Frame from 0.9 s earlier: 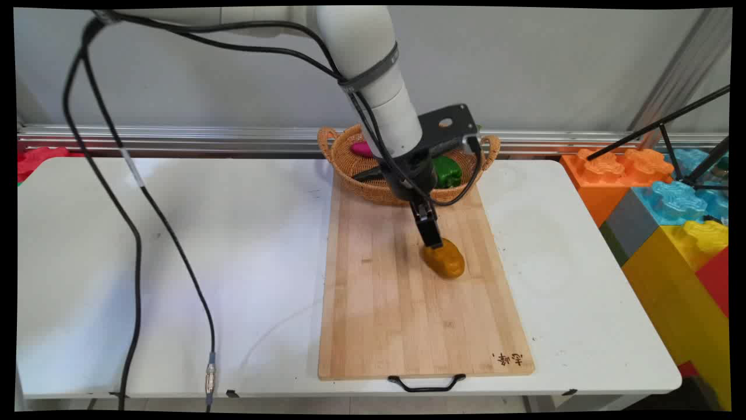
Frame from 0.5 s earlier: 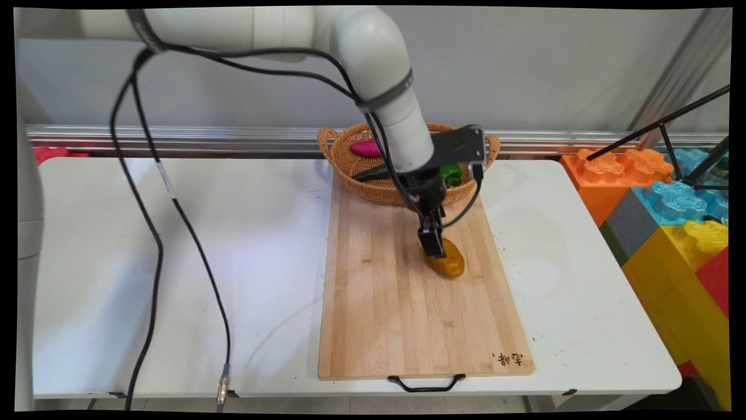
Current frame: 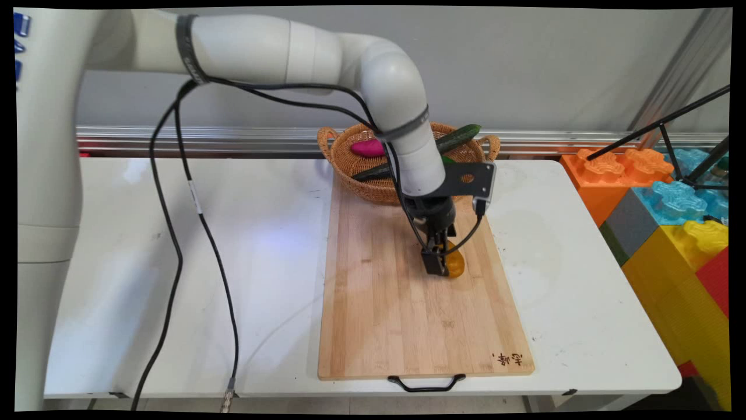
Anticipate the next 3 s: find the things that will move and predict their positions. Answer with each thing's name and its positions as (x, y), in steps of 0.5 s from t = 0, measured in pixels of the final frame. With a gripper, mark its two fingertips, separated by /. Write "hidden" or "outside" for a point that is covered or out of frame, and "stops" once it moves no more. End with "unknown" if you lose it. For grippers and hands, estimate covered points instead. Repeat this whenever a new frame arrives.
yellow-brown potato: (443, 258) (444, 258) (458, 244) (463, 194) (436, 155) (406, 149) (393, 155)
black robot gripper: (437, 274)/(442, 244) (439, 276)/(445, 248) (454, 262)/(458, 235) (465, 213)/(464, 187) (444, 168)/(436, 148) (418, 155)/(406, 140) (409, 160)/(394, 147)

